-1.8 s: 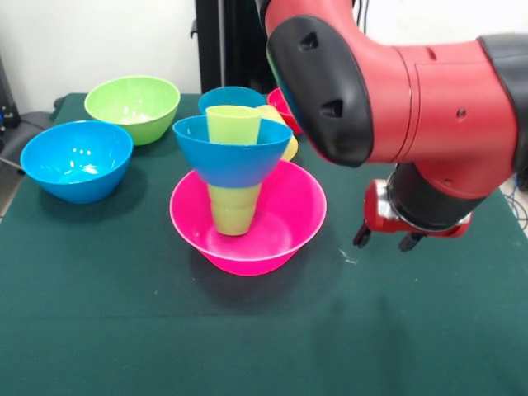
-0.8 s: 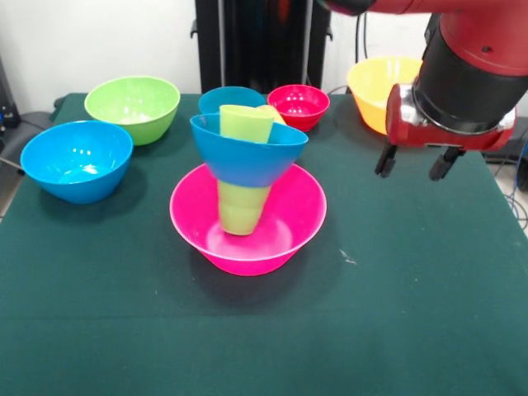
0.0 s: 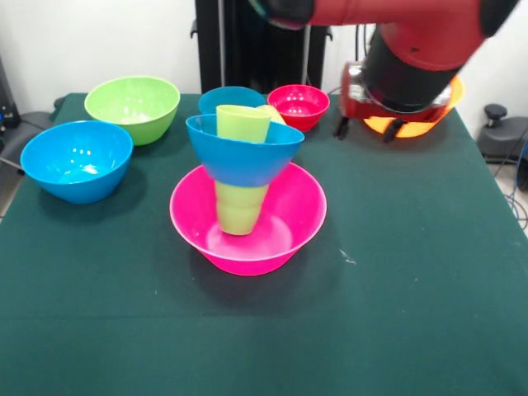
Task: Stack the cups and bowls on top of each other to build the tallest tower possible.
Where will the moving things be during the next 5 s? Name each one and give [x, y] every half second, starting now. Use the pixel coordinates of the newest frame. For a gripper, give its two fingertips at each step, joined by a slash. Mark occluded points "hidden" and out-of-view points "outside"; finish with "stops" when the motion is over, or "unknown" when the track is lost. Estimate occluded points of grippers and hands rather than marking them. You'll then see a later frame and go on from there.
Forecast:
gripper: [381, 143]/[347, 140] [333, 134]/[301, 131] [332, 126]/[300, 124] [340, 126]/[309, 124] [330, 131]/[298, 129] [312, 136]/[279, 132] [309, 145]/[275, 140] [306, 186]/[272, 182] [307, 201]/[273, 198] [304, 179]/[269, 175] [296, 122]/[259, 116]

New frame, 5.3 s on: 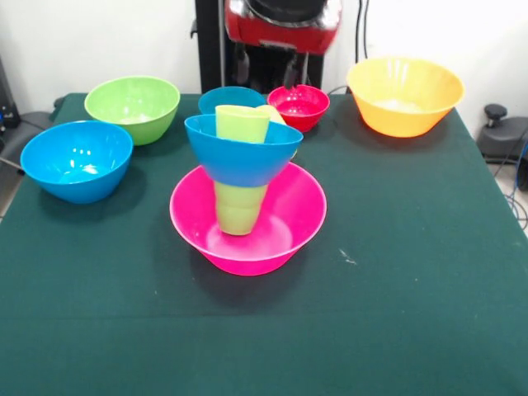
light green cup: [242, 142] [244, 142] [243, 142] [244, 142] [244, 142] [244, 142] [243, 142] [242, 143] [240, 143] [236, 144] [233, 149]
large blue bowl: [243, 150] [247, 150] [245, 150] [246, 150] [246, 150] [246, 150] [244, 150] [239, 151] [237, 151] [231, 154] [225, 163]
light green cup: [239, 205] [242, 205] [241, 205] [241, 205] [241, 205] [241, 205] [240, 205] [237, 205] [235, 205] [233, 207] [231, 212]
gripper: [281, 84]/[245, 78] [231, 66]/[198, 60] [249, 86]/[217, 82] [283, 95]/[252, 93] [277, 109]/[247, 109] [275, 117]/[246, 117] [269, 121]/[241, 121] [269, 121]/[241, 121] [268, 124]/[239, 123] [273, 140]/[243, 138] [272, 152]/[241, 150]

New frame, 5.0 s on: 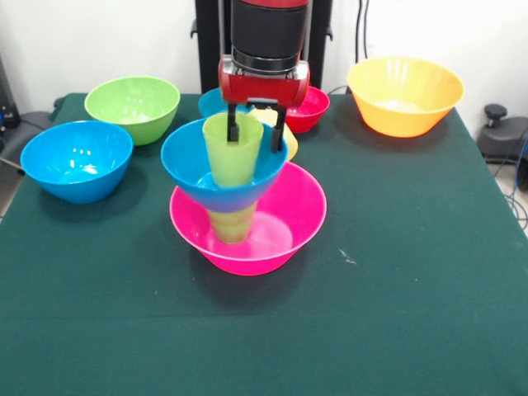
gripper: [272, 153]/[240, 151] [271, 157]/[239, 155] [269, 157]/[238, 155] [256, 117]/[222, 112] [247, 39]/[212, 30] [251, 25]/[214, 16] [272, 25]/[246, 20] [275, 20]/[275, 20] [331, 19]/[331, 19] [387, 31]/[387, 31] [417, 38]/[417, 38]

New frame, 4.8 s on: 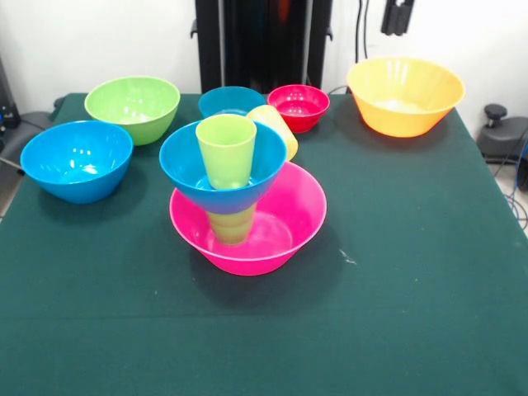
gripper: [396, 35]/[396, 35] [420, 38]/[420, 38] [416, 40]/[416, 40] [412, 52]/[412, 52] [405, 62]/[405, 62] [397, 62]/[397, 62] [382, 64]/[382, 64] [398, 70]/[366, 68] [372, 79]/[342, 77] [339, 88]/[312, 84] [327, 81]/[301, 77]

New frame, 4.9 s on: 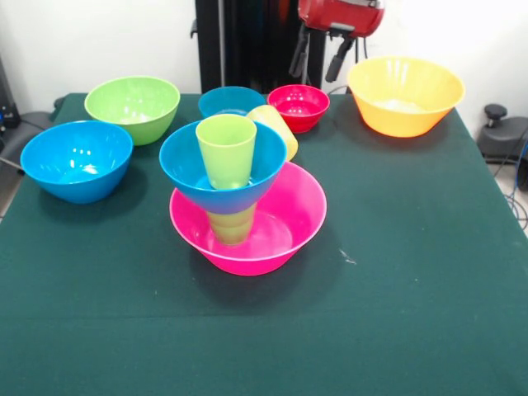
gripper: [327, 81]/[301, 77] [314, 83]/[289, 79] [316, 96]/[292, 94] [316, 92]/[294, 90] [314, 97]/[291, 95] [321, 104]/[299, 103] [322, 98]/[301, 98] [323, 98]/[301, 97] [328, 102]/[307, 102] [339, 107]/[318, 107] [333, 110]/[312, 110]

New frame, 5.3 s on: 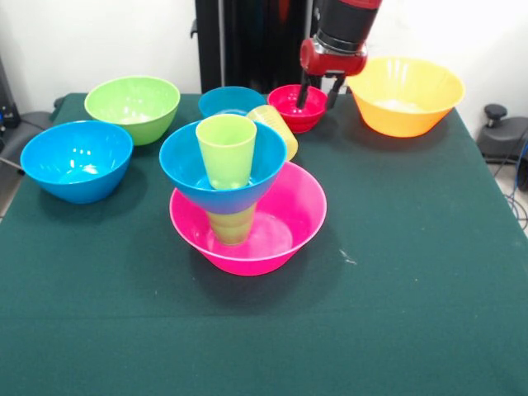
small red bowl: [298, 108] [292, 102] [292, 99] [290, 97] [288, 97] [285, 99] [288, 100] stops
gripper: [326, 109]/[305, 109] [318, 109]/[297, 108] [319, 113]/[298, 113] [310, 115]/[289, 114] [299, 116]/[285, 115] [298, 122]/[298, 122] [304, 128]/[300, 128] [313, 128]/[291, 128] [316, 124]/[293, 124] [319, 101]/[295, 99] [315, 101]/[292, 99]

